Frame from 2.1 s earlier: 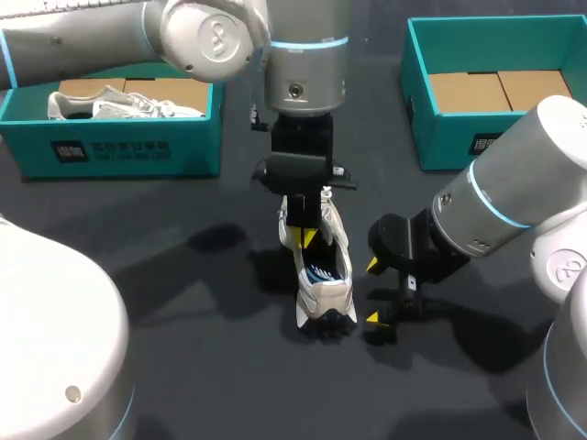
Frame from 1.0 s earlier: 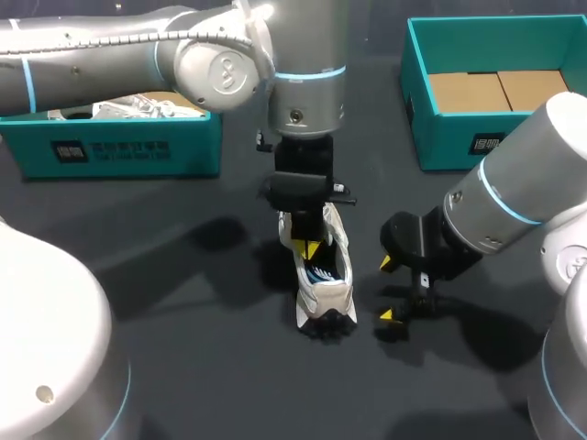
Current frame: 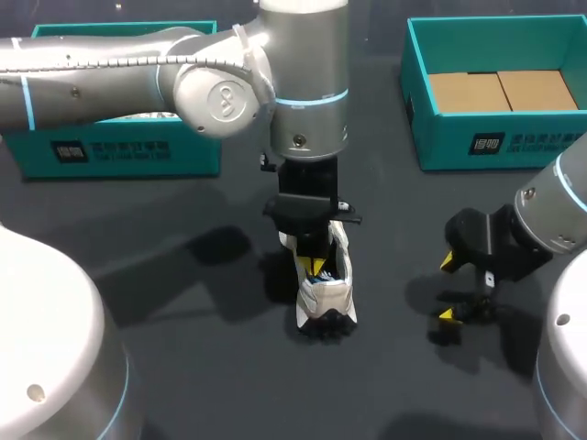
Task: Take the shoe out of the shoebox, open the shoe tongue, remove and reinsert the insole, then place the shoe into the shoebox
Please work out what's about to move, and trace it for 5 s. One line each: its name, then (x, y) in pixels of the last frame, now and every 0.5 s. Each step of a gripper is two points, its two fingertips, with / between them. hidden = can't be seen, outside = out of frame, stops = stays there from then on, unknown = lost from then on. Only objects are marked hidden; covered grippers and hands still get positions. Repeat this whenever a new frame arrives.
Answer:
robot's left gripper: (313, 272)/(313, 272) (314, 280)/(314, 280) (322, 286)/(322, 286) (320, 304)/(320, 304) (321, 306)/(321, 306) (325, 312)/(325, 312) (336, 309)/(336, 309) (336, 307)/(336, 307) (330, 282)/(330, 282) (323, 277)/(323, 277) (327, 270)/(309, 269)
robot's right gripper: (443, 320)/(444, 276) (458, 320)/(458, 275) stops

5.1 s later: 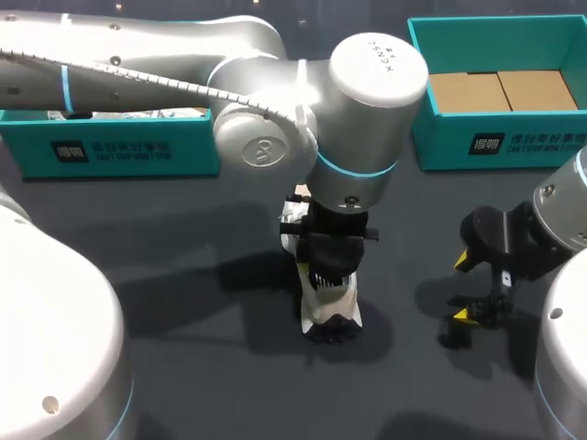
white and beige sneaker: (322, 261) (322, 261) (323, 260) (323, 259) (323, 258) (323, 257) (323, 255) (322, 254) stops
black insole with white stripes: (321, 264) (321, 263) (322, 263) (322, 262) (322, 261) (323, 259) (323, 258) (323, 256) (323, 254) stops
robot's left gripper: (328, 270)/(308, 269) (345, 266)/(301, 266) (345, 260)/(299, 262) (342, 250)/(298, 253) (342, 250)/(298, 254) (339, 246)/(297, 256) (336, 243)/(299, 252) (341, 242)/(301, 253) (336, 234)/(293, 249) (339, 232)/(298, 245) (325, 218)/(297, 227)

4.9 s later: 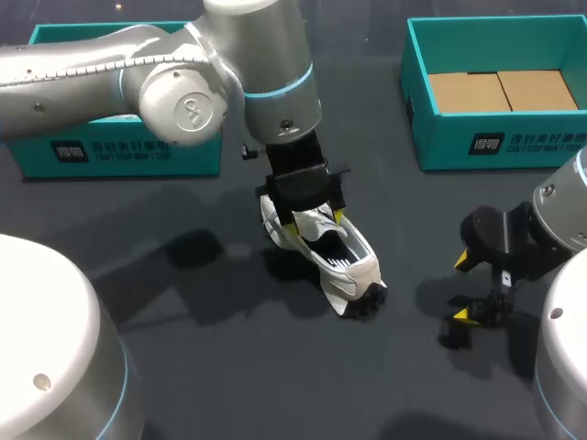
robot's left gripper: (332, 221)/(298, 232) (313, 201)/(296, 208) (327, 217)/(317, 222) (334, 233)/(325, 237) (324, 235)/(313, 241) (336, 224)/(318, 234) (339, 199)/(290, 224) (339, 195)/(301, 229) (349, 207)/(335, 246) (347, 217)/(362, 255) (340, 238)/(379, 269)

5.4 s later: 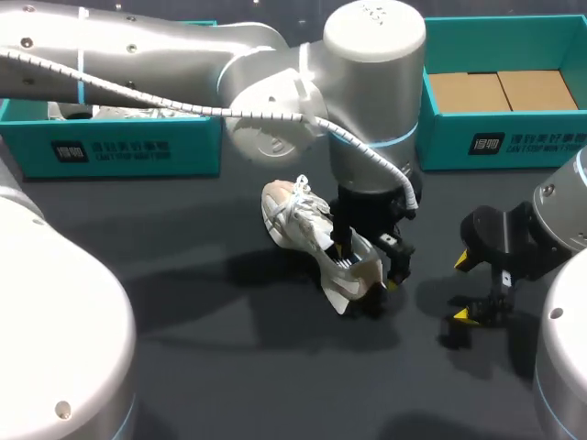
white and beige sneaker: (321, 248) (321, 248) (321, 248) (316, 242) (320, 212) (305, 171) (298, 159) (241, 84) (217, 70) (152, 21) (126, 6)
black insole with white stripes: (324, 251) (324, 251) (324, 251) (319, 246) (322, 218) hidden hidden hidden hidden hidden hidden
robot's left gripper: (349, 257)/(391, 285) (357, 271)/(389, 295) (360, 280)/(384, 300) (367, 294)/(372, 300) (350, 279)/(354, 286) (324, 231)/(326, 238) (318, 225)/(320, 233) (247, 139)/(248, 146) (226, 122)/(227, 129) (159, 56)/(159, 62) (134, 27)/(133, 33)

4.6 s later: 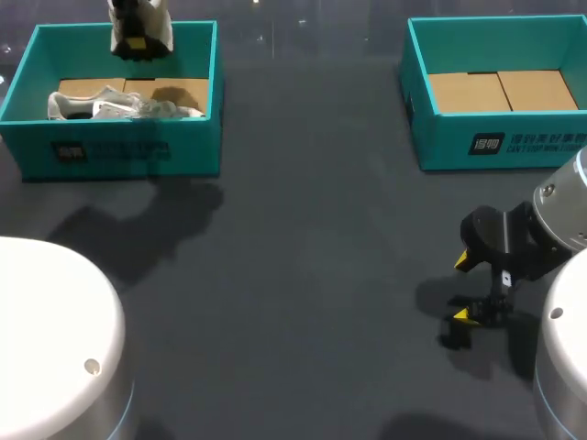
white and beige sneaker: (138, 11) (123, 4) hidden hidden hidden hidden (82, 2) (86, 5) (89, 13) (102, 29) (114, 44)
robot's left gripper: (140, 42)/(140, 48) (133, 25)/(132, 31) outside outside outside outside outside outside (22, 4)/(14, 2) (31, 20)/(23, 18) (41, 38)/(34, 36)

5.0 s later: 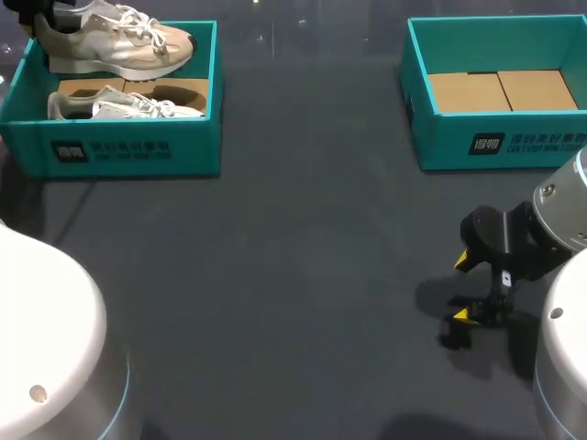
white and beige sneaker: (114, 44) (123, 56) (132, 66) (137, 73) stops
robot's left gripper: (41, 38)/(34, 36) (51, 51)/(44, 49) (64, 63)/(57, 62) (72, 71)/(66, 70) (72, 80)/(64, 78) (81, 77)/(56, 73) (80, 56)/(36, 52) (70, 43)/(24, 38) (54, 43)/(4, 39) (60, 66)/(11, 59) (63, 81)/(14, 75)

